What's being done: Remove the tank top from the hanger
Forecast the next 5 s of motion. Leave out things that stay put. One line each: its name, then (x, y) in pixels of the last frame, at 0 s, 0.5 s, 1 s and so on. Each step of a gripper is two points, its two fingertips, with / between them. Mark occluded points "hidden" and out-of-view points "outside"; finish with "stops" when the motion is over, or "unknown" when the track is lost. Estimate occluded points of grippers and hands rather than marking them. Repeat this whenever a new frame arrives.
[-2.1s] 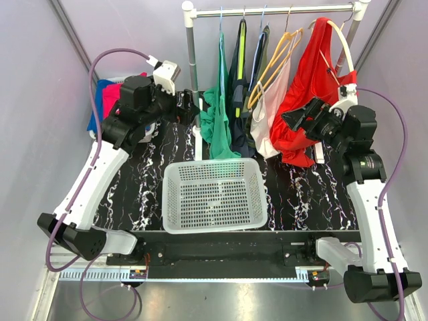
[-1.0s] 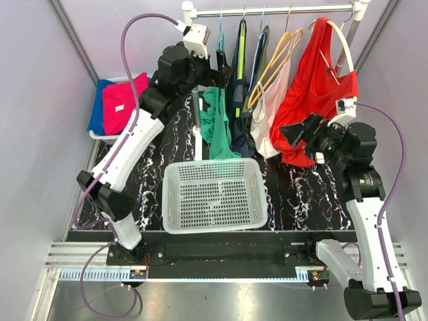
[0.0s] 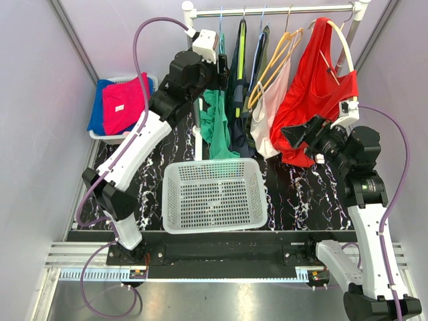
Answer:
green tank top: (218, 115) (217, 112) (213, 107) (206, 102) (178, 115) (164, 108) (164, 116) (180, 139) (190, 167) stops
light blue wire hanger: (221, 62) (219, 60) (215, 55) (206, 51) (159, 58) (122, 36) (112, 23) (153, 51) (190, 88) (198, 102) (199, 98)
robot's left gripper: (211, 68)/(228, 71) (215, 69)/(220, 70) (208, 61)/(208, 61) (197, 53)/(197, 53) (146, 76)/(146, 76) (92, 59)/(92, 59) (14, 32)/(14, 32) (100, 61)/(100, 61) (160, 92)/(160, 92) (171, 100)/(171, 100) (172, 98)/(172, 98)
robot's right gripper: (282, 129)/(299, 132) (282, 128)/(298, 131) (283, 127)/(299, 130) (284, 125)/(299, 129) (283, 118)/(298, 121) (281, 122)/(295, 123) (278, 125)/(291, 124) (279, 124)/(291, 120) (284, 123)/(295, 114) (255, 130)/(264, 119) (255, 128)/(258, 125)

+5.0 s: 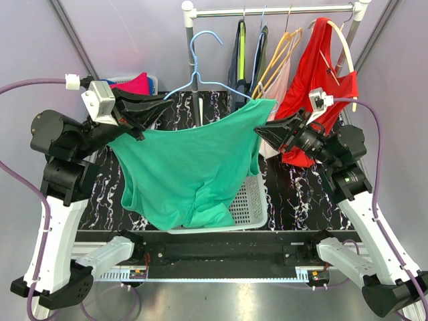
green tank top: (187, 169) (190, 169) (197, 168) (205, 167) (209, 168) (212, 169) (211, 172) (207, 176) (202, 179) (199, 187) (196, 196)
light blue wire hanger: (199, 98) (199, 96) (201, 84) (204, 72) (217, 64) (232, 57) (247, 58) (257, 61) (265, 64) (256, 61) (246, 57)
robot's left gripper: (172, 98)/(172, 98) (167, 96)/(167, 96) (147, 99)/(147, 99) (151, 89)/(151, 89) (166, 54)/(166, 54) (173, 60)/(173, 60) (216, 67)/(216, 67) (222, 61)/(222, 61) (214, 64)/(214, 64) (216, 71)/(216, 71) (206, 59)/(206, 59)
robot's right gripper: (255, 128)/(258, 125) (276, 118)/(276, 118) (300, 119)/(300, 119) (282, 128)/(282, 128) (331, 109)/(331, 109) (274, 118)/(274, 118) (251, 138)/(261, 127) (204, 150)/(221, 131) (173, 160)/(181, 150) (151, 162)/(153, 160) (149, 170)/(149, 170)

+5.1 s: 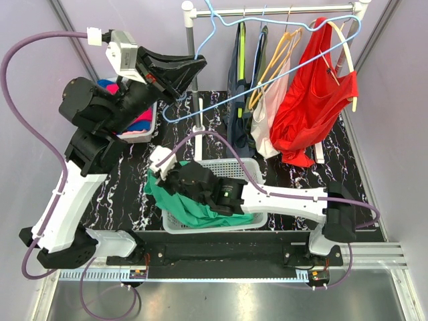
green tank top: (196, 197) (218, 190) (245, 178) (226, 176) (223, 183) (220, 190) (217, 199) stops
light blue wire hanger: (245, 57) (218, 53) (198, 55) (196, 62) (199, 72) (201, 83) (190, 82) (172, 78) (192, 70) (195, 63) (195, 59)
robot's left gripper: (204, 58)/(204, 58) (161, 61)/(161, 61) (160, 60)/(160, 60) (163, 68)/(163, 68) (160, 95)/(160, 95) (166, 93)/(166, 93) (147, 90)/(147, 90) (131, 89)/(131, 89) (163, 74)/(163, 74) (176, 52)/(176, 52) (183, 55)/(183, 55)
robot's right gripper: (154, 172)/(154, 172) (262, 120)/(262, 120) (231, 138)/(231, 138) (198, 143)/(198, 143) (191, 143)/(191, 143) (199, 151)/(201, 149) (201, 180)/(217, 166) (207, 169)/(225, 156) (216, 162)/(235, 149) (230, 167)/(248, 154) (235, 168)/(253, 154)

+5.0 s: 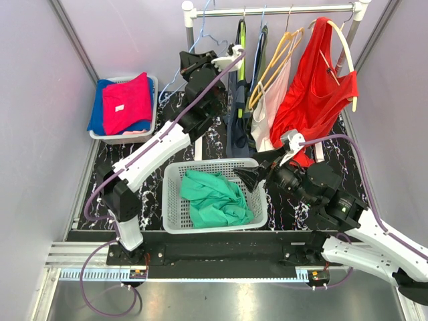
light blue wire hanger: (195, 59) (196, 65) (194, 64) (196, 62) (202, 61) (203, 63) (204, 64) (207, 64) (211, 64) (210, 65) (207, 65)
robot's left gripper: (183, 55)/(183, 55) (174, 58)/(187, 70) (147, 55)/(176, 71) (83, 58)/(129, 69) (86, 63)/(131, 74) (85, 63)/(130, 75) (92, 68)/(134, 81) (102, 72)/(142, 85) (104, 73)/(144, 87) (110, 76)/(148, 91) (111, 76)/(149, 91)
robot's right gripper: (235, 168)/(253, 154) (238, 167)/(256, 154) (235, 121)/(261, 110) (222, 79)/(249, 74) (218, 67)/(243, 64) (219, 77)/(240, 75) (220, 66)/(246, 62) (222, 67)/(247, 63) (225, 68)/(244, 66) (244, 65)/(259, 63) (233, 64)/(255, 62)

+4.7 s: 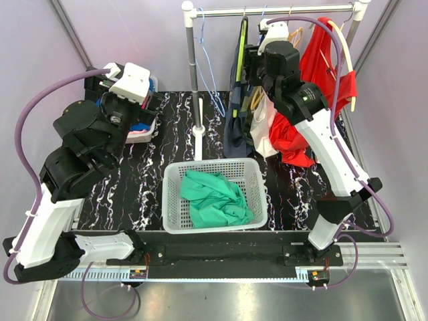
green tank top: (216, 200) (216, 200) (216, 200) (216, 200) (216, 200) (216, 200) (217, 209) (218, 213) stops
light blue wire hanger: (209, 65) (206, 65) (207, 65) (204, 65) (206, 65) (202, 64) (208, 87) (202, 87) (209, 89) (217, 88) (199, 83)
navy printed tank top: (238, 97) (238, 97) (238, 97) (239, 97) (241, 98) (237, 91) (246, 105) (245, 114) (244, 115) (245, 116) (247, 116)
lime green hanger: (239, 64) (239, 64) (240, 64) (242, 62) (246, 62) (240, 56) (252, 75) (255, 80) (254, 79) (256, 80) (263, 83)
white perforated basket: (214, 196) (214, 196) (214, 196) (214, 196) (214, 196) (214, 196) (216, 205) (218, 210) stops
white and metal clothes rack: (271, 80) (271, 80) (271, 80) (271, 80) (271, 80) (271, 80) (274, 88) (266, 87) stops
olive printed tank top: (256, 87) (256, 87) (256, 87) (259, 87) (262, 87) (257, 86) (263, 96) (256, 99) (253, 99) (254, 99) hidden
robot's left gripper: (110, 76)/(149, 91) (111, 76)/(149, 91) (108, 77)/(146, 92) (108, 77)/(147, 92) (108, 77)/(146, 92) (106, 80)/(144, 95) (108, 80)/(146, 95) (124, 79)/(159, 95) (143, 78)/(169, 90) (159, 89)/(181, 100) (173, 112)/(189, 121)
robot's right gripper: (244, 66)/(261, 65) (231, 61)/(253, 60) (227, 68)/(246, 68) (241, 66)/(241, 66) (245, 66)/(245, 66) (236, 59)/(236, 59) (253, 80)/(253, 80) (256, 85)/(256, 85) (253, 81)/(253, 81) (256, 85)/(256, 85) (264, 91)/(264, 91)

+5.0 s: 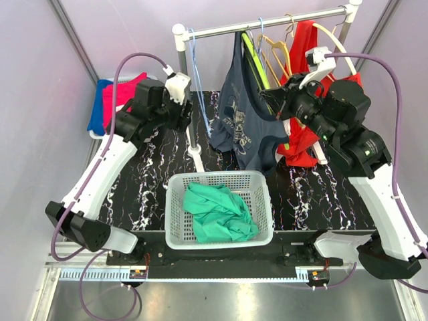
light blue wire hanger: (199, 84) (202, 75) (204, 66) (197, 70) (188, 71) (192, 64) (197, 61) (194, 62) (194, 62) (190, 68) (192, 68)
navy printed tank top: (247, 116) (250, 113) (253, 110) (261, 100) (277, 113) (273, 126) (252, 136) (233, 167) (228, 177) (224, 179) (223, 179)
lime green hanger: (263, 84) (266, 78) (269, 72) (309, 58) (341, 58) (320, 70) (274, 95) (231, 135) (224, 148) (217, 148) (213, 146)
robot's left gripper: (173, 112)/(189, 121) (178, 110)/(192, 116) (179, 98)/(189, 103) (169, 96)/(188, 105) (154, 94)/(178, 105) (120, 100)/(151, 112) (91, 77)/(130, 95) (133, 98)/(158, 134) (166, 114)/(178, 151) (180, 128)/(187, 158) (181, 120)/(188, 150)
robot's right gripper: (264, 91)/(264, 91) (272, 97)/(272, 97) (281, 100)/(281, 100) (311, 96)/(311, 96) (397, 118)/(397, 118) (332, 119)/(332, 119) (309, 121)/(309, 121) (257, 154)/(257, 154) (248, 163)/(248, 163) (241, 161)/(241, 161) (237, 158)/(237, 158)

